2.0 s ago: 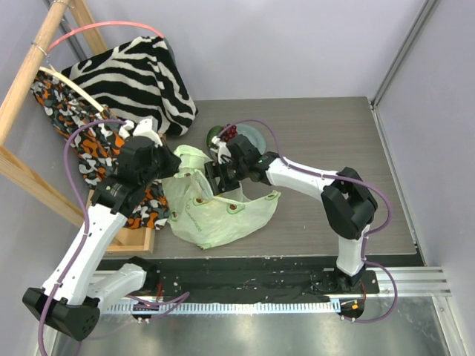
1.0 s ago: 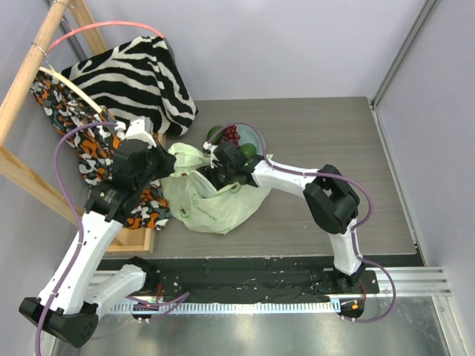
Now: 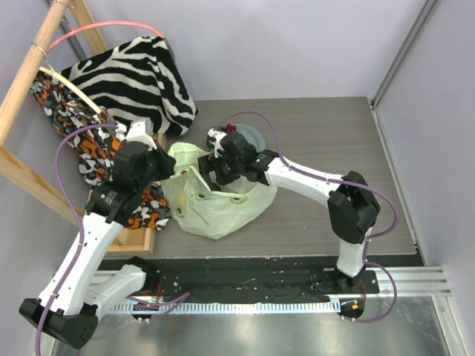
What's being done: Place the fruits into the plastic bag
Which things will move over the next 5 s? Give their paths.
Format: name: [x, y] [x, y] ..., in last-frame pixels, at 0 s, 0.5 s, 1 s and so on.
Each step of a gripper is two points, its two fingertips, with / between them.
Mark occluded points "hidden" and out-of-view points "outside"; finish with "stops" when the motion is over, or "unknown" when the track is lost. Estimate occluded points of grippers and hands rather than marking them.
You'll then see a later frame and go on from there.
robot's left gripper: [173, 159]/[173, 159] [174, 164]/[174, 163] [176, 168]/[177, 168] [180, 169]/[181, 169] [181, 169]/[181, 169] [180, 169]/[181, 169] [180, 169]/[180, 169] stops
robot's right gripper: [198, 187]/[217, 180] [207, 181]/[226, 175] [216, 174]/[234, 172] [223, 164]/[242, 160] [243, 146]/[263, 147] [246, 146]/[266, 148] [244, 150]/[263, 153] [239, 148]/[258, 152] [238, 151]/[258, 155] stops

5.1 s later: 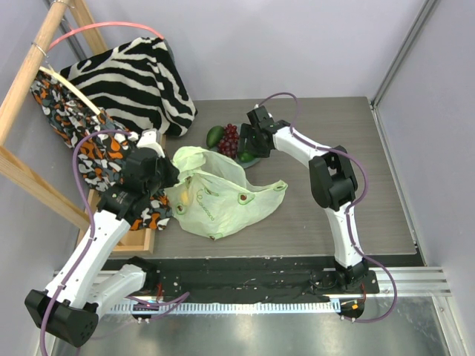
round green lime: [246, 154] [253, 151] [254, 146] [250, 140] [234, 147] [219, 155] [217, 163] [221, 170] [218, 181] [214, 187] [212, 188]
robot's right gripper: [239, 153]/[256, 156] [246, 151]/[263, 155] [247, 147]/[264, 150] [245, 138]/[263, 140] [226, 148]/[242, 147] [214, 156]/[228, 153] [211, 170]/[224, 165] [216, 177]/[230, 173] [212, 187]/[226, 181] [199, 198]/[213, 191] [199, 197]/[213, 190]

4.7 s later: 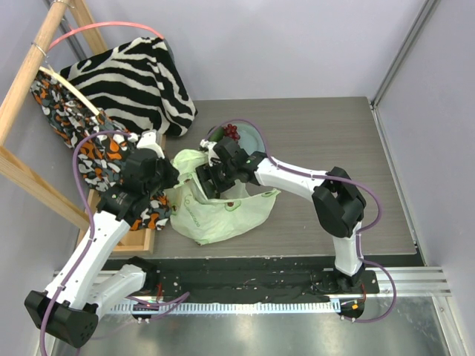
robot's left gripper: [176, 171]/[177, 171] [176, 171]/[177, 171] [176, 171]/[177, 171] [176, 171]/[177, 171] [176, 171]/[177, 171] [176, 171]/[177, 171] [171, 176]/[171, 176] [165, 182]/[165, 182] [160, 184]/[160, 184] [152, 191]/[153, 191] [149, 194]/[149, 193]
robot's right gripper: [200, 198]/[213, 191] [199, 197]/[213, 190] [198, 197]/[214, 189] [200, 197]/[216, 189] [201, 191]/[218, 182] [203, 185]/[219, 177] [212, 159]/[228, 153] [219, 131]/[238, 129] [223, 142]/[243, 140] [222, 148]/[242, 147] [225, 150]/[243, 150]

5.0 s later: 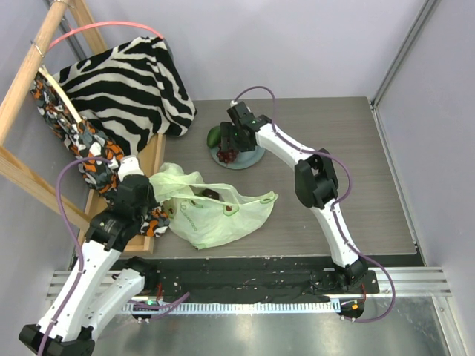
bunch of red grapes: [228, 146] [235, 143] [239, 143] [245, 142] [251, 137] [252, 130] [238, 136] [220, 169] [216, 177] [221, 167] [213, 189]
dark green avocado: [215, 136] [220, 138] [225, 139] [227, 140] [228, 140] [229, 140] hidden [229, 140] stops
robot's left gripper: [149, 193]/[149, 193] [149, 194]/[150, 193] [149, 193]/[150, 193] [151, 191]/[151, 191] [158, 183]/[159, 183] [162, 179]/[162, 179] [165, 179]/[165, 179] [165, 178]/[166, 178] [164, 178]/[164, 178] stops
robot's right gripper: [225, 151]/[242, 150] [233, 148]/[246, 150] [245, 148]/[253, 150] [251, 147]/[257, 148] [256, 136]/[261, 137] [257, 128]/[262, 129] [247, 132]/[250, 131] [227, 164]/[229, 163] [222, 172]/[224, 172] [226, 163]/[229, 163] [216, 188]/[218, 188]

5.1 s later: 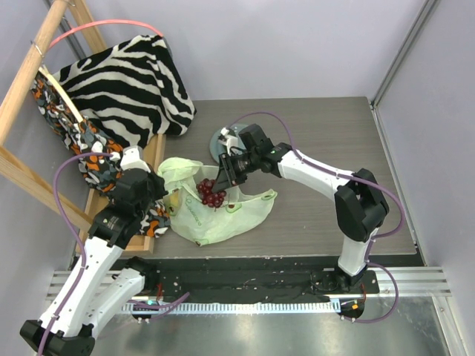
light green plastic bag: [211, 203] [212, 196] [210, 194] [207, 192] [206, 192] [209, 200] [209, 204] stops
bunch of red grapes: [212, 193] [213, 172] [208, 175] [202, 170] [194, 174] [201, 187] [206, 194] [212, 194] stops
robot's right gripper: [214, 190]/[217, 189] [219, 167]/[222, 167] [214, 173]/[217, 172] [207, 166]/[211, 166] [194, 173]/[199, 173] [204, 190]/[208, 188] [200, 190]/[214, 184] [204, 183]/[220, 175] [219, 156]/[236, 153] [223, 141]/[241, 140] [222, 141]/[240, 139]

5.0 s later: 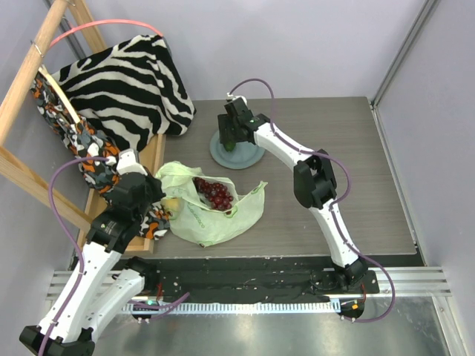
dark green avocado: [229, 140] [229, 140] [229, 138] [230, 138] [231, 144] [214, 186] [205, 183] [201, 182] [200, 183] [201, 185] [203, 186]
robot's right gripper: [222, 140]/[240, 138] [222, 142]/[238, 140] [222, 141]/[237, 138] [226, 145]/[239, 143] [228, 148]/[241, 144] [215, 193]/[225, 184] [204, 189]/[215, 181] [198, 185]/[210, 176] [196, 187]/[210, 176] [199, 188]/[214, 176] [220, 181]/[238, 170]

